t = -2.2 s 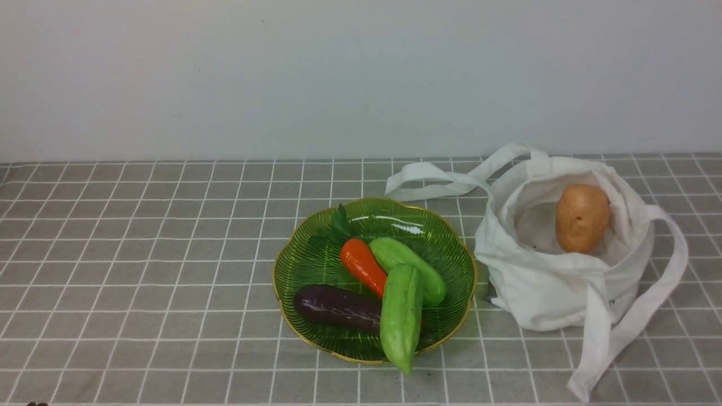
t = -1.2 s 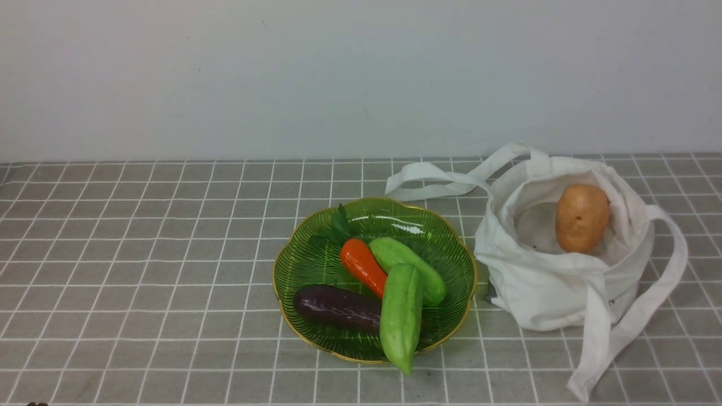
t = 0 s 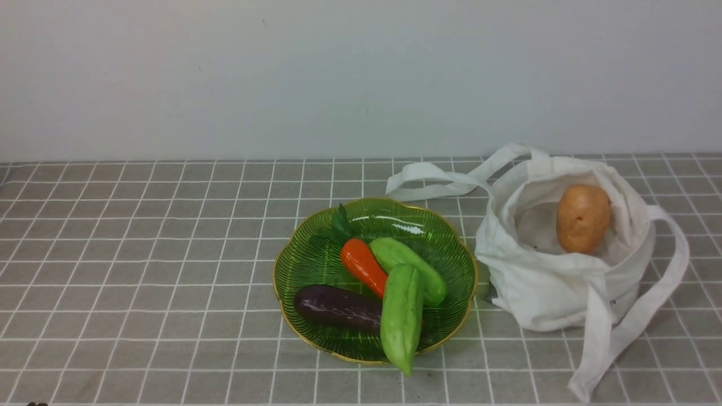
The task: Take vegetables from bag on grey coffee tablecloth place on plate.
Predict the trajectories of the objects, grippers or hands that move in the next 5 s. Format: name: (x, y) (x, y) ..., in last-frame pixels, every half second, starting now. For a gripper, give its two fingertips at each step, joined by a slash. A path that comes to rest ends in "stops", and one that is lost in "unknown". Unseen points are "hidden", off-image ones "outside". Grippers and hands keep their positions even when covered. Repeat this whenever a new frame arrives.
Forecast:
brown potato: (582, 219) (582, 219) (582, 219) (582, 220) (584, 224) (604, 205) (534, 203) (422, 273) (419, 269) (421, 291) (421, 285)
purple eggplant: (351, 311) (351, 311) (351, 311) (351, 311) (351, 311) (351, 311) (351, 311) (344, 308) (330, 300) stops
green gourd: (402, 316) (402, 316) (402, 316) (402, 316) (402, 316) (402, 316) (401, 316) (391, 314) (372, 309) stops
green gourd: (410, 270) (410, 270) (410, 270) (410, 270) (410, 270) (410, 270) (410, 270) (411, 265) (413, 256) stops
robot's right gripper: outside outside (604, 220)/(623, 221) (560, 211)/(616, 210) (552, 223)/(602, 221) (579, 202)/(626, 199) (487, 170)/(531, 170) (408, 314)/(447, 302) (399, 263)/(438, 254) (386, 256)/(434, 240) (401, 119)/(447, 106)

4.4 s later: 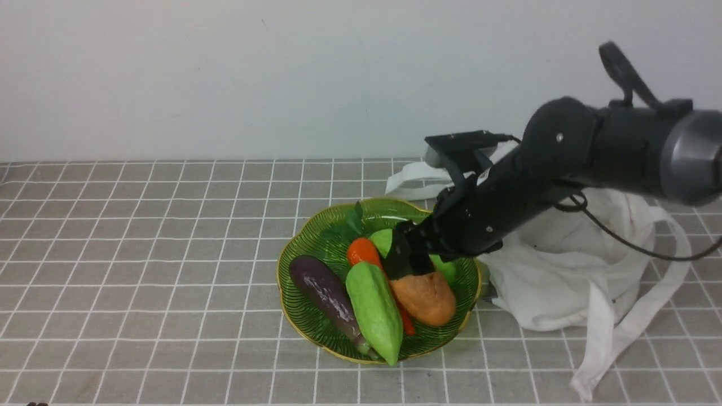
robot's right gripper: (392, 272)/(439, 257) (389, 154)/(439, 137) (538, 52)/(548, 48) outside (710, 288)/(710, 288) (710, 289)/(710, 289) outside outside outside stops

